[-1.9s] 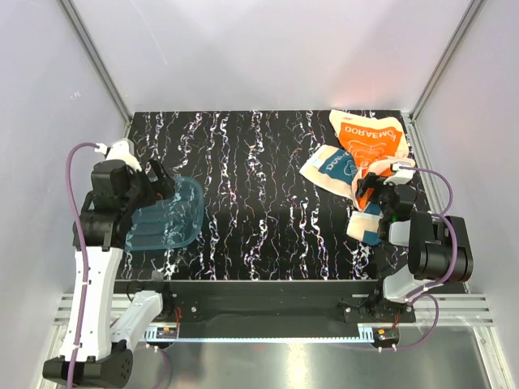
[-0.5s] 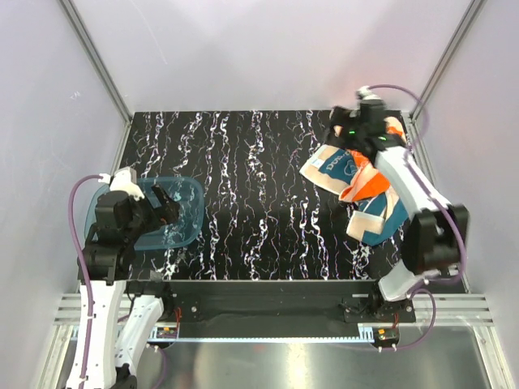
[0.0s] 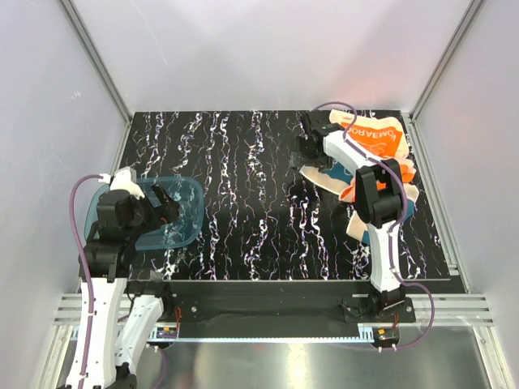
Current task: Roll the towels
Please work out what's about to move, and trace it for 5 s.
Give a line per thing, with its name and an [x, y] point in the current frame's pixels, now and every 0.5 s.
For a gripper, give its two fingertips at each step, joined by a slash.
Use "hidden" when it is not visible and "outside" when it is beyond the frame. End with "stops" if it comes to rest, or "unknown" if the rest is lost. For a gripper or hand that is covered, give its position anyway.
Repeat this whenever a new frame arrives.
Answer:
teal and cream towel: [358, 194] [359, 194] [309, 129] [276, 127] [274, 192] [279, 198] [282, 203] stops
orange and cream towel: [373, 152] [373, 152] [336, 152] [305, 150] [293, 149] [297, 151] [300, 152] [307, 151] [398, 131] [406, 140] [406, 141]
robot's left gripper: [150, 213]/[178, 203] [149, 213]/[177, 203] [148, 213]/[176, 203] [147, 213]/[175, 203] [148, 213]/[176, 203] [148, 214]/[176, 203] [148, 214]/[176, 203] [147, 214]/[174, 203] [147, 214]/[174, 203] [156, 215]/[181, 201] [206, 170]/[231, 163]
robot's right gripper: [296, 169]/[319, 170] [308, 175]/[311, 175] [284, 133]/[284, 133] [396, 36]/[396, 36] [348, 181]/[363, 185] [275, 143]/[302, 146] [256, 159]/[279, 160] [273, 161]/[273, 161] [416, 92]/[435, 109] [360, 134]/[383, 148] [299, 181]/[322, 183]

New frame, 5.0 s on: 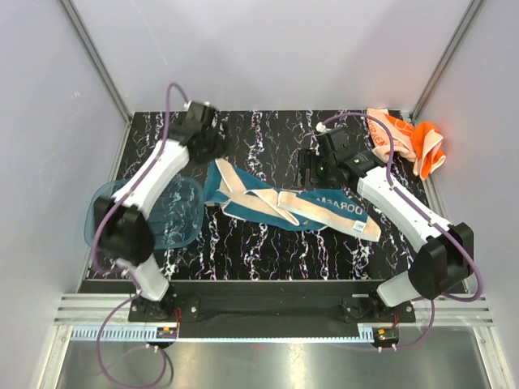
teal and cream towel: [282, 203] [282, 203] [282, 203] [282, 203] [282, 203] [282, 203] [284, 204] [285, 205] [288, 197] [324, 190] [306, 205]
robot's left gripper: [210, 161]/[234, 154] [206, 151]/[225, 144] [209, 158]/[227, 152] [220, 152]/[220, 152] [221, 160]/[221, 160] [221, 156]/[221, 156] [221, 156]/[221, 156] [221, 157]/[221, 157] [214, 143]/[214, 143] [209, 139]/[209, 139] [222, 127]/[222, 127]
robot's right gripper: [296, 184]/[319, 185] [298, 194]/[321, 195] [302, 197]/[325, 197] [299, 202]/[321, 201] [269, 200]/[291, 193] [287, 203]/[297, 198] [295, 197]/[303, 193] [305, 200]/[305, 200] [357, 167]/[357, 167] [452, 169]/[452, 169] [420, 141]/[420, 141]

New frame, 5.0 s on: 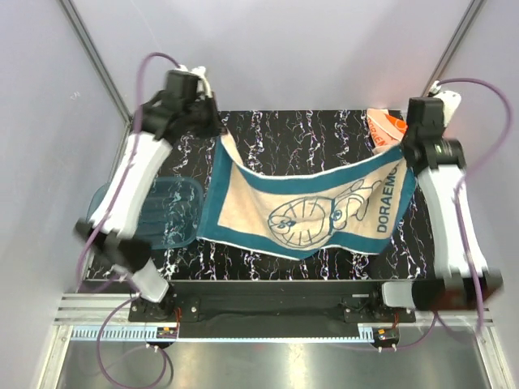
teal and cream towel: [304, 207] [301, 199] [298, 192] [295, 186] stops
clear blue plastic bin: [144, 214] [144, 214] [144, 214] [144, 214] [144, 214] [144, 214] [130, 217] stops
robot's left gripper: [226, 130]/[226, 130] [228, 161]/[228, 161] [202, 146]/[202, 146] [197, 151]/[210, 144] [198, 152]/[224, 145] [214, 201]/[239, 197] [193, 204]/[219, 199] [201, 215]/[225, 210] [199, 220]/[220, 214] [200, 222]/[213, 218] [204, 220]/[205, 219]
robot's right gripper: [417, 144]/[417, 144] [375, 162]/[375, 162] [371, 146]/[371, 146] [368, 134]/[391, 141] [357, 141]/[381, 151] [323, 177]/[348, 184] [329, 185]/[354, 193] [335, 188]/[361, 196] [336, 196]/[362, 204] [333, 200]/[359, 208] [359, 201]/[378, 212]

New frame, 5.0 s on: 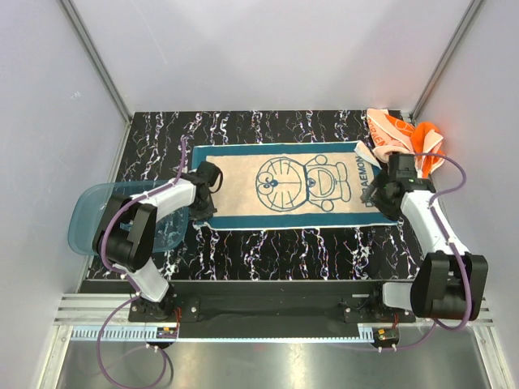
teal and cream towel: [292, 186] [291, 187] [293, 187] [296, 185] [290, 205] [290, 215] [291, 208] [292, 203] stops
robot's left gripper: [204, 220]/[205, 219] [207, 221]/[207, 221] [210, 221]/[210, 221] [205, 193]/[205, 193] [191, 201]/[191, 201] [196, 215]/[197, 215] [204, 192]/[205, 192] [200, 185]/[201, 185] [195, 180]/[199, 180] [178, 181]/[203, 175] [179, 176]/[205, 169]
robot's right gripper: [363, 201]/[381, 214] [386, 210]/[401, 225] [390, 219]/[390, 219] [403, 186]/[403, 186] [400, 204]/[400, 204] [382, 221]/[382, 221] [384, 196]/[384, 196] [380, 189]/[380, 189] [374, 181]/[380, 191] [384, 168]/[399, 190] [379, 207]/[395, 226]

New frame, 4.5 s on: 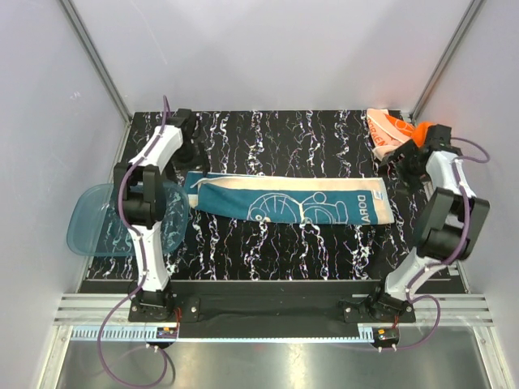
teal and cream towel: [290, 199] [291, 199] [292, 199] [304, 201] [318, 203] stops
robot's left gripper: [178, 182]/[203, 176] [179, 175]/[205, 169] [181, 178]/[207, 171] [190, 178]/[216, 173] [210, 183]/[234, 182] [214, 194]/[229, 194] [217, 185]/[223, 185] [219, 186]/[219, 186] [215, 198]/[215, 198] [226, 212]/[227, 212] [205, 192]/[205, 192]
robot's right gripper: [381, 167]/[396, 188] [380, 205]/[396, 225] [380, 218]/[386, 225] [409, 224]/[409, 224] [413, 209]/[424, 231] [379, 185]/[395, 205] [363, 193]/[378, 210] [358, 204]/[372, 218] stops

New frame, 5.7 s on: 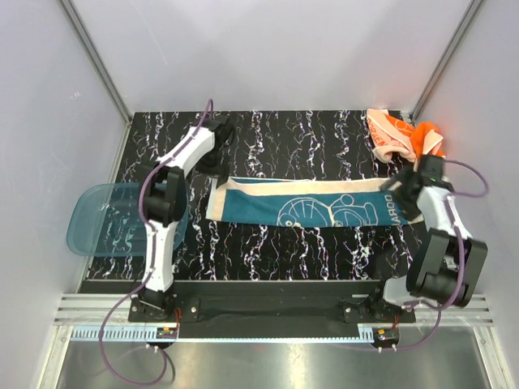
teal and cream towel: [314, 202] [314, 202] [314, 202] [313, 202] [307, 201] [289, 199] [272, 197] [264, 197] stops
robot's left gripper: [191, 182]/[216, 186] [200, 198]/[227, 204] [202, 197]/[228, 203] [203, 198]/[229, 204] [202, 199]/[229, 205] [194, 199]/[222, 202] [184, 185]/[213, 184] [182, 185]/[212, 183] [178, 185]/[207, 181] stops
robot's right gripper: [382, 193]/[399, 213] [419, 213]/[428, 235] [420, 213]/[426, 231] [419, 218]/[419, 218] [407, 191]/[407, 191] [336, 155]/[336, 155] [268, 154]/[268, 154] [239, 160]/[239, 160] [217, 181]/[217, 181] [217, 207]/[219, 207] [213, 196]/[233, 196]

